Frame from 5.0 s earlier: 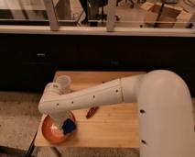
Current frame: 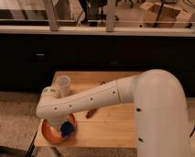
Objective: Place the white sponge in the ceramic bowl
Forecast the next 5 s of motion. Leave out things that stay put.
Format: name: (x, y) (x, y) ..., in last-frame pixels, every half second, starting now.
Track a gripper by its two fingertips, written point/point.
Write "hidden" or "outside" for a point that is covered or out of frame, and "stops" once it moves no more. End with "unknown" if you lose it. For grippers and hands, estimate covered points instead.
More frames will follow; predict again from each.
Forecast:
robot's right gripper: (63, 128)/(59, 133) (63, 129)/(60, 132) (62, 129)/(60, 132) (63, 129)/(59, 133) (62, 129)/(60, 132) (62, 130)/(60, 132) (62, 130)/(59, 132) (62, 130)/(59, 132) (62, 130)/(59, 133) (62, 130)/(59, 133) (66, 125)/(54, 138)

